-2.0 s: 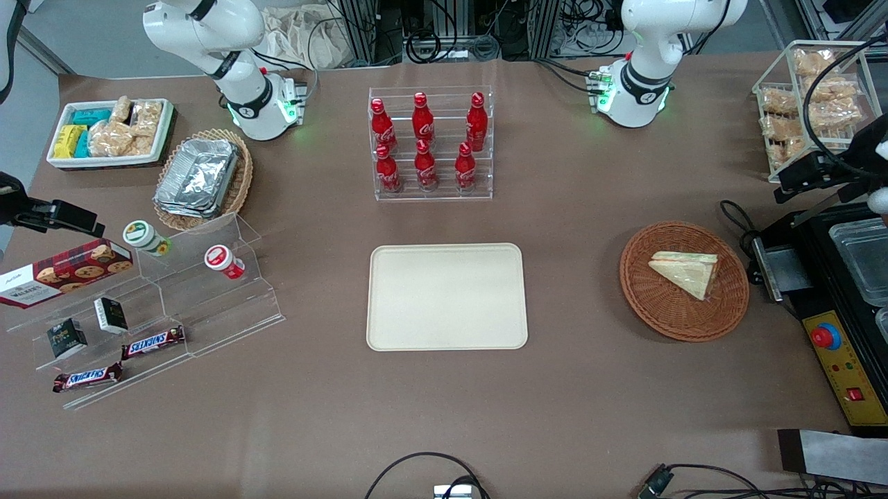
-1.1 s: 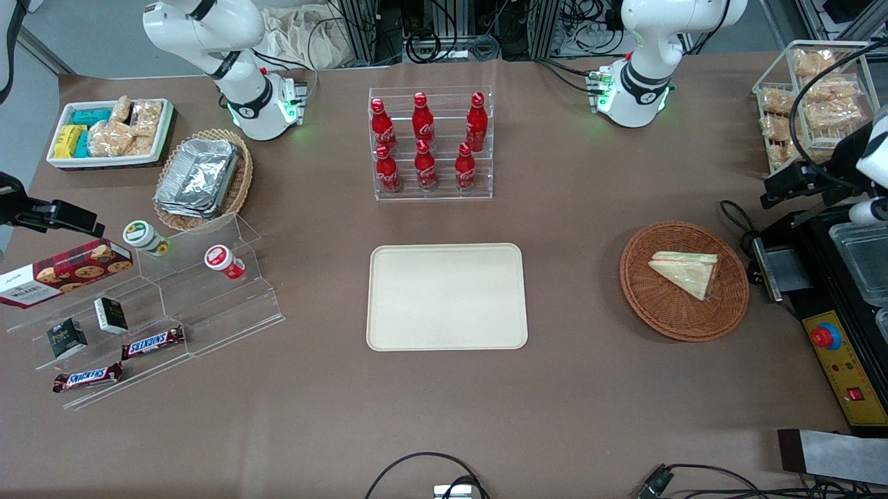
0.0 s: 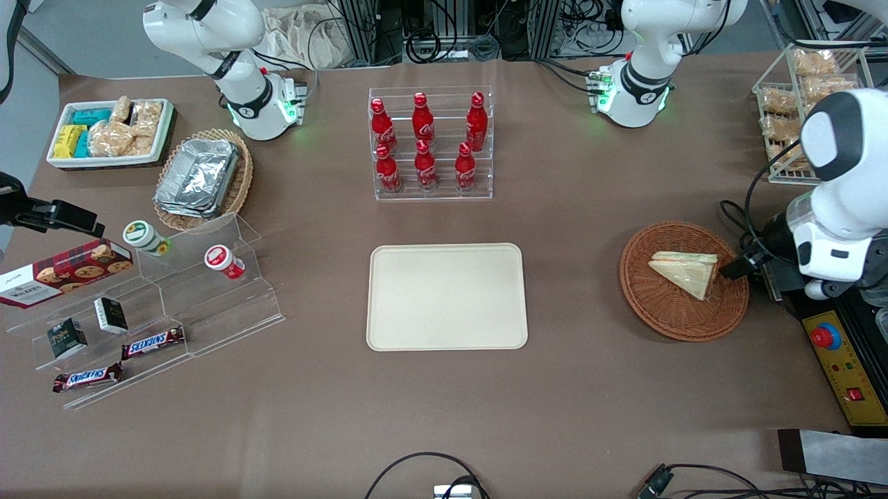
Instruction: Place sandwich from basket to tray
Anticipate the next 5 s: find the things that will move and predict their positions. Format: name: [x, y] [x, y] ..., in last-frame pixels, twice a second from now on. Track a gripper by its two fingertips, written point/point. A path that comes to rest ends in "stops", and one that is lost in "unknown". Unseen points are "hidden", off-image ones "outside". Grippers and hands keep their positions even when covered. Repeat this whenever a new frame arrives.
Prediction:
gripper: [724, 272]/[757, 246] [699, 284]/[725, 258] [707, 280]/[728, 251] [711, 277]/[730, 248] [707, 282]/[724, 253] [699, 285]/[714, 256] [693, 284]/[707, 257] [694, 278]/[700, 267] [702, 271]/[707, 264] [710, 258]/[720, 254] [692, 252]/[704, 252]

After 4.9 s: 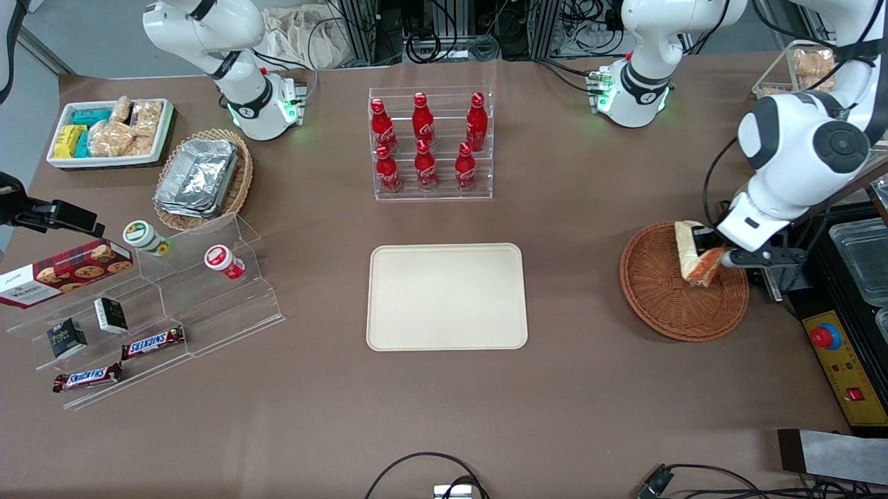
triangular sandwich: [699, 255] [653, 264] [607, 272] [561, 281] [537, 284] [514, 288] [499, 287] [499, 286] [499, 286] hidden hidden
gripper: [699, 252]/[711, 252] [658, 253]/[670, 254] [612, 260]/[623, 261] [562, 271]/[574, 271] [526, 277]/[537, 276] [510, 283]/[521, 283] [495, 287]/[506, 287] [495, 288]/[506, 288] [487, 289]/[516, 288] [491, 300]/[525, 297] [504, 314]/[541, 307]

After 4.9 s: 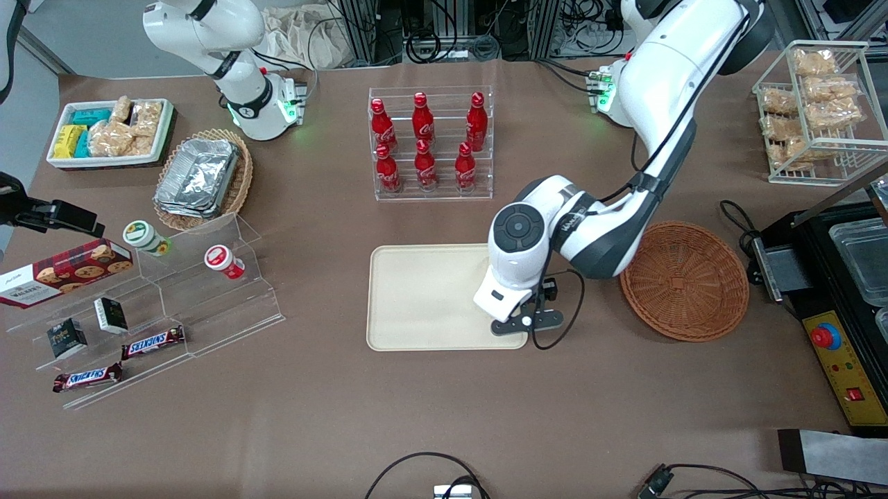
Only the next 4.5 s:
gripper: [500, 310]/[537, 304] [534, 330]/[573, 318] [569, 339]/[609, 323] [626, 341]/[669, 326] [675, 331]/[723, 320] [742, 302]/[792, 294] [772, 265]/[825, 259] [794, 224]/[854, 219] [784, 212]/[845, 208] [768, 201]/[829, 201]

